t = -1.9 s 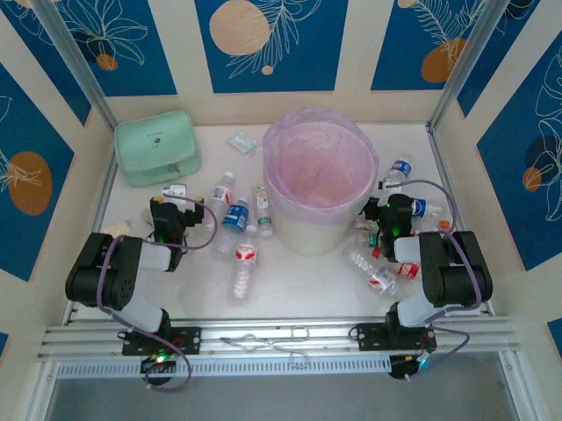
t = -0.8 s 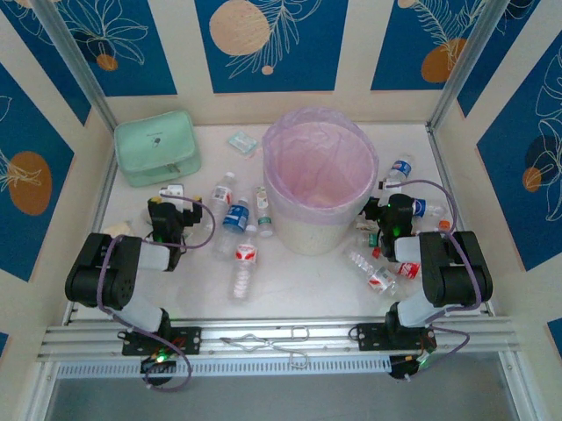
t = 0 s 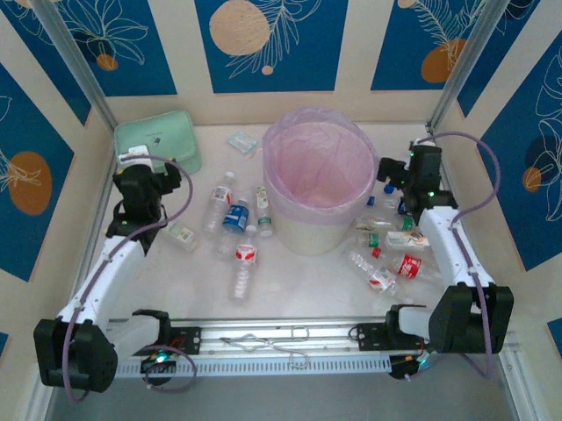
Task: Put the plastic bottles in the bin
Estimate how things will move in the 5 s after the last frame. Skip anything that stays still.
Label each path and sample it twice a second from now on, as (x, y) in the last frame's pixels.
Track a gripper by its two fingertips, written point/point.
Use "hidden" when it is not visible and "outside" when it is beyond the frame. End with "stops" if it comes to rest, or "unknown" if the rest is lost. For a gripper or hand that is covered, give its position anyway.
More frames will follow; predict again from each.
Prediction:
orange-capped bottle: hidden (443, 247) (443, 247) (424, 202) (406, 157) (364, 126) (324, 161) hidden hidden hidden hidden
Pepsi bottle: (407, 206) (407, 206) (407, 205) (407, 201) (407, 196) (407, 194) (407, 197) (407, 200) stops
green-banded tea bottle: (395, 240) (395, 240) (394, 240) (390, 238) (385, 236) stops
robot's left gripper: (130, 171)/(166, 162) (150, 159)/(184, 150) (159, 154)/(192, 145) (163, 147)/(194, 137) (206, 130)/(232, 120) (244, 148)/(269, 144) (258, 160)/(275, 159) stops
robot's right gripper: (389, 167)/(421, 175) (435, 221)/(463, 239) (432, 232)/(453, 250) (434, 234)/(447, 246) (428, 180)/(441, 189) (366, 115)/(378, 118) (306, 172)/(317, 170) (305, 207)/(319, 205) (298, 216)/(322, 212) (307, 174)/(340, 169) (375, 138)/(407, 149)

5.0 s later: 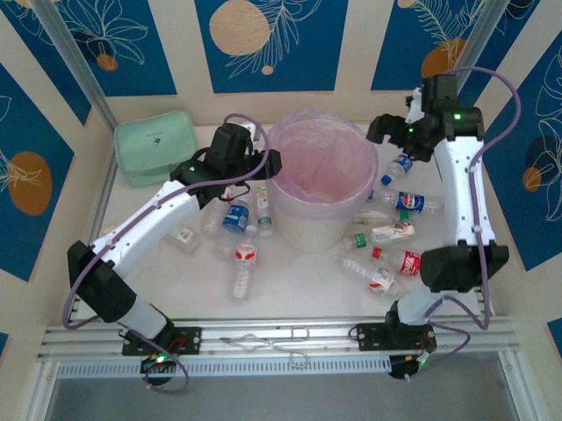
blue-label water bottle: (400, 167) (400, 167) (400, 167) (411, 134) (380, 124) (325, 139) hidden hidden hidden hidden hidden
robot's right gripper: (374, 138)/(406, 149) (390, 152)/(414, 167) (391, 162)/(407, 176) (404, 146)/(415, 155) (388, 98)/(400, 106) (305, 166)/(319, 166) (308, 210)/(319, 209) (306, 213)/(331, 210) (301, 172)/(334, 169) (400, 149)/(429, 171) (416, 190)/(427, 218)

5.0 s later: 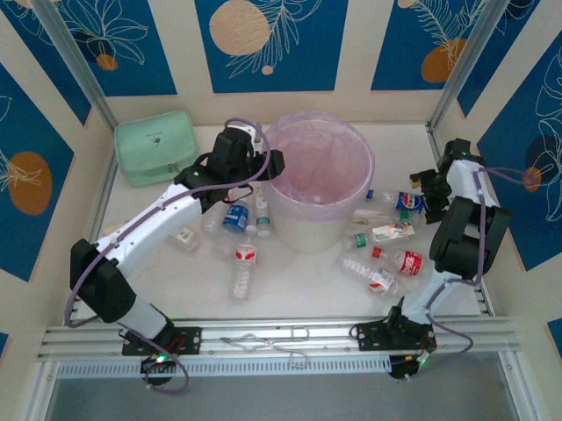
Pepsi bottle: (407, 202) (407, 201) (407, 197) (406, 194) (406, 191) (410, 190) (421, 154) (385, 151) (337, 160) (319, 174) (313, 188)
robot's right gripper: (416, 190)/(427, 218) (409, 196)/(416, 218) (426, 182)/(430, 196) (413, 177)/(421, 206) (402, 181)/(409, 205) (407, 185)/(411, 200) (426, 149)/(428, 159) (402, 93)/(407, 101) (322, 146)/(330, 145) (324, 185)/(331, 180) (307, 208)/(320, 202)

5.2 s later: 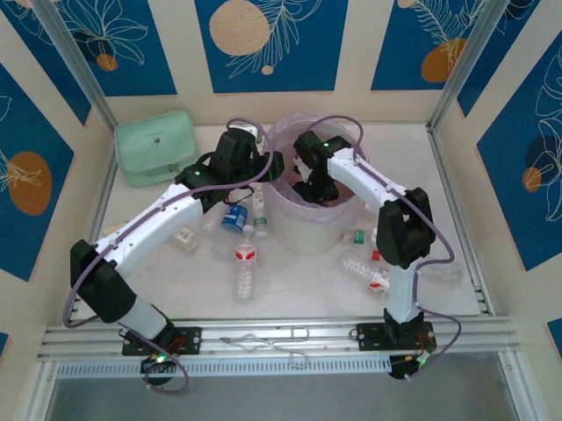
green-banded tea bottle: (378, 210) (378, 210) (378, 210) (378, 210) (378, 210) (378, 210) (382, 206) (391, 198) (397, 183) (402, 165) (398, 146)
robot's right gripper: (302, 209)/(322, 202) (296, 193)/(325, 185) (318, 150)/(351, 144) (382, 156)/(413, 167) (365, 186)/(392, 184) (363, 201)/(386, 195) (370, 213)/(395, 207) (386, 196)/(409, 197) (387, 194)/(402, 195) (393, 184)/(407, 187) (405, 138)/(418, 142)

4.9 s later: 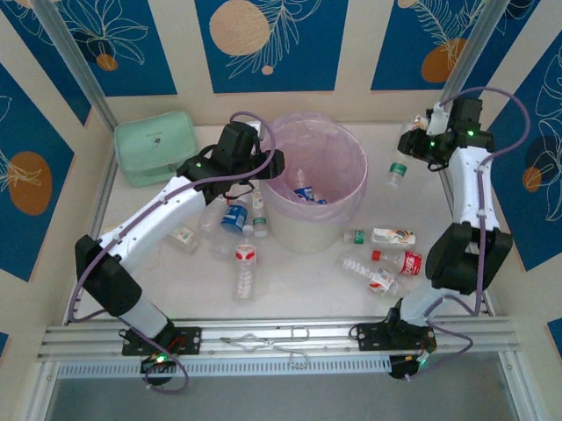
Pepsi bottle: (305, 194) (306, 194) (312, 199) (321, 202) (326, 200) (329, 195) stops
green-banded tea bottle: (407, 152) (361, 124) (318, 145) (309, 175) (305, 187) (305, 188) (306, 192) stops
robot's left gripper: (260, 161)/(279, 160) (263, 161)/(276, 160) (266, 158)/(276, 157) (267, 157)/(275, 156) (268, 156)/(276, 154) (269, 154)/(277, 152) stops
robot's right gripper: (403, 147)/(416, 151) (382, 103)/(394, 105) (308, 156)/(321, 151) (308, 198)/(319, 193) (300, 207)/(310, 205) (295, 202)/(316, 200) (298, 182)/(330, 179) (358, 156)/(392, 169) (440, 242)/(452, 275) (432, 253)/(433, 285) (427, 256)/(426, 285)

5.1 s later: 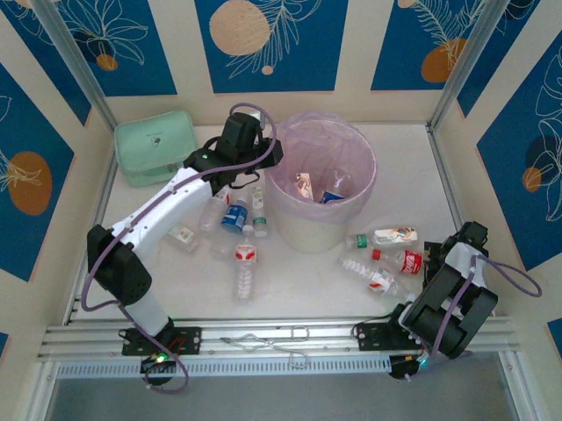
red-capped cola bottle: (416, 265) (421, 262) (427, 235) (426, 172) (387, 109) (335, 134) (324, 165) (319, 180) (314, 189) stops
robot's right gripper: (427, 257)/(426, 285) (429, 265)/(429, 280) (445, 234)/(444, 248) (439, 152)/(450, 161) (380, 74)/(397, 74) (315, 134)/(327, 128) (310, 174)/(321, 168) (300, 192)/(318, 185) (294, 191)/(322, 181) (314, 152)/(347, 144) (408, 160)/(439, 183)

